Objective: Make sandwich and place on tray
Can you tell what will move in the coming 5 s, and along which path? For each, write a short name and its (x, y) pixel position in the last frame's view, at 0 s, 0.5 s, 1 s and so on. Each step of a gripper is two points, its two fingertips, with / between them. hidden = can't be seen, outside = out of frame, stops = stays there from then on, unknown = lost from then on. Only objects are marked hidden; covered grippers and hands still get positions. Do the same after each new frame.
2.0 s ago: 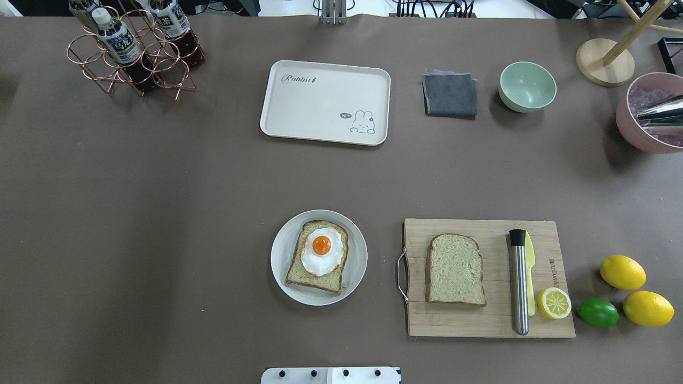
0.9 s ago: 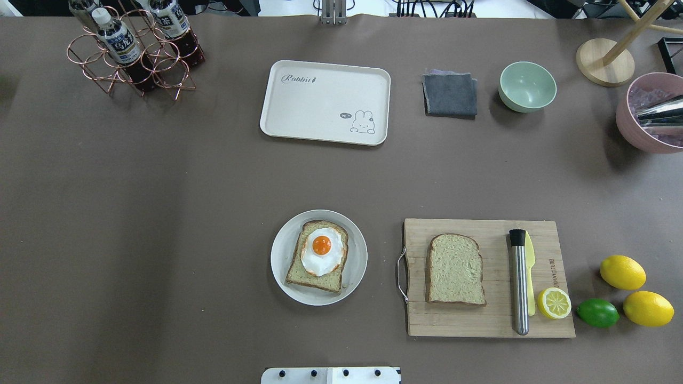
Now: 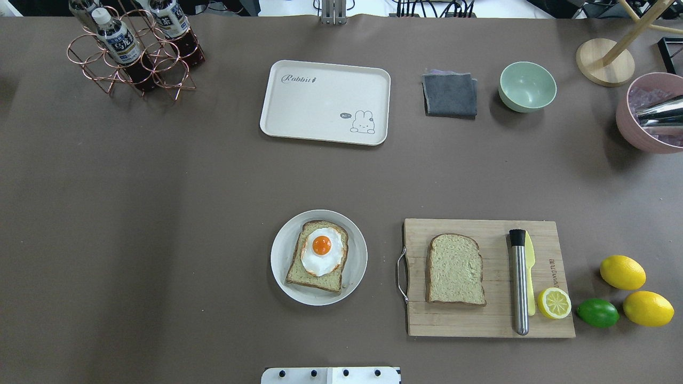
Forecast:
robot's right gripper: outside outside outside outside outside outside outside outside (636, 183)/(673, 181) (580, 192)/(616, 195) (523, 212)/(561, 221)

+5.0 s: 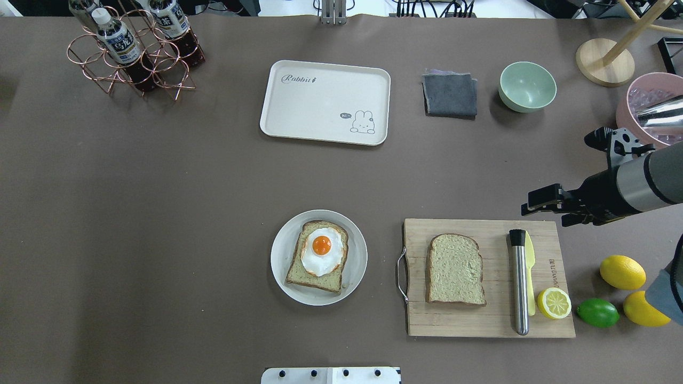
plain bread slice: (456, 270) (456, 270) (456, 270) (456, 270) (456, 270) (450, 267) (439, 256) (400, 239) (359, 239) (330, 249) (315, 252)
robot's right gripper: (521, 212)/(559, 222) (475, 238)/(513, 248) (467, 261)/(502, 269) (460, 266)/(492, 273) (460, 267)/(487, 273) (468, 268)/(472, 268) (465, 249)/(467, 250) (426, 231)/(428, 232) (368, 237)/(370, 238) (342, 249)/(344, 250) (337, 250)/(338, 250)

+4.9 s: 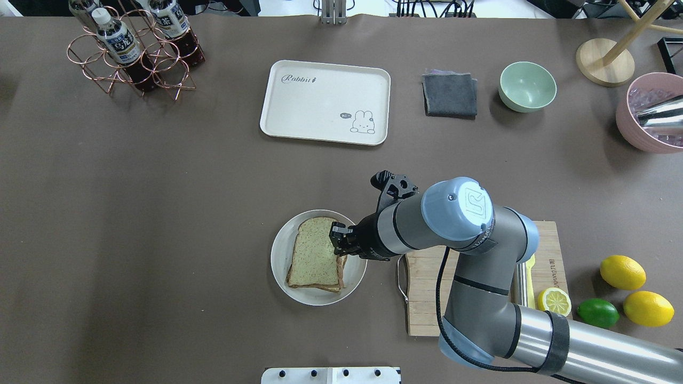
robot's left gripper: outside outside outside outside outside outside outside (65, 190)/(103, 183) (171, 227)/(210, 216) (230, 251)/(270, 244) (255, 249)/(292, 246)
robot's right gripper: (337, 250)/(339, 251) (336, 247)/(337, 248) (336, 249)/(338, 250) (339, 251)/(342, 252) (335, 248)/(349, 255) (334, 244)/(355, 255) (353, 220)/(388, 239) (392, 196)/(427, 215) (445, 183)/(479, 197) (480, 181)/(514, 192) (521, 187)/(554, 196)

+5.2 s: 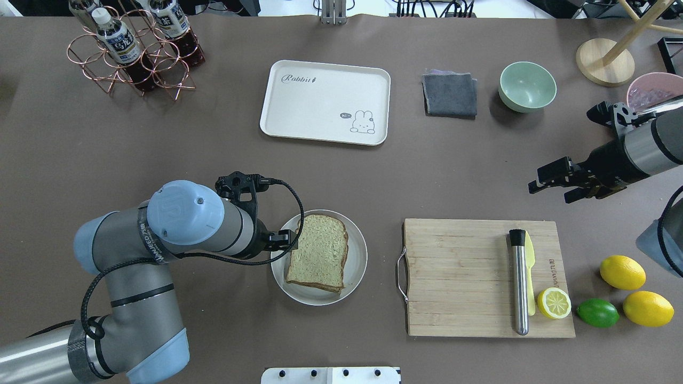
plain bread slice: (318, 252) (318, 252) (318, 252) (318, 252) (318, 252) (319, 236) (321, 201) (323, 166) (330, 125) (333, 98) (329, 90)
round white plate: (319, 257) (319, 257) (319, 257) (319, 257) (319, 257) (320, 243) (321, 209) (323, 174) (328, 132) (330, 105) (327, 98)
bread slice with egg topping: (318, 257) (318, 257) (318, 257) (318, 257) (318, 257) (319, 242) (320, 208) (322, 173) (328, 132) (331, 105) (328, 97)
robot's left gripper: (255, 248)/(291, 246) (256, 246)/(288, 246) (261, 250)/(287, 250) (265, 253)/(286, 253) (273, 255)/(280, 255) (279, 256)/(280, 256) (279, 230)/(280, 230) (278, 186)/(279, 186) (288, 130)/(289, 129) (292, 106)/(293, 106) (288, 101)/(289, 101)
robot's right gripper: (530, 190)/(563, 199) (540, 196)/(574, 205) (544, 197)/(577, 205) (545, 197)/(579, 206) (546, 197)/(580, 206) (550, 199)/(584, 207) (555, 196)/(588, 206) stops

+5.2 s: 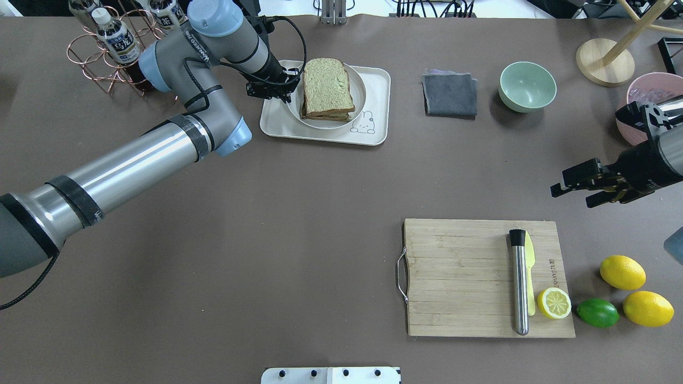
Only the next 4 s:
robot's left gripper: (288, 100)/(289, 99) (284, 96)/(295, 92) (265, 92)/(299, 82) (199, 93)/(237, 88) (71, 82)/(113, 87) outside outside outside outside
robot's right gripper: (552, 193)/(586, 203) (552, 191)/(585, 201) (557, 185)/(591, 195) (578, 176)/(611, 185) (632, 167)/(667, 170) outside outside stops

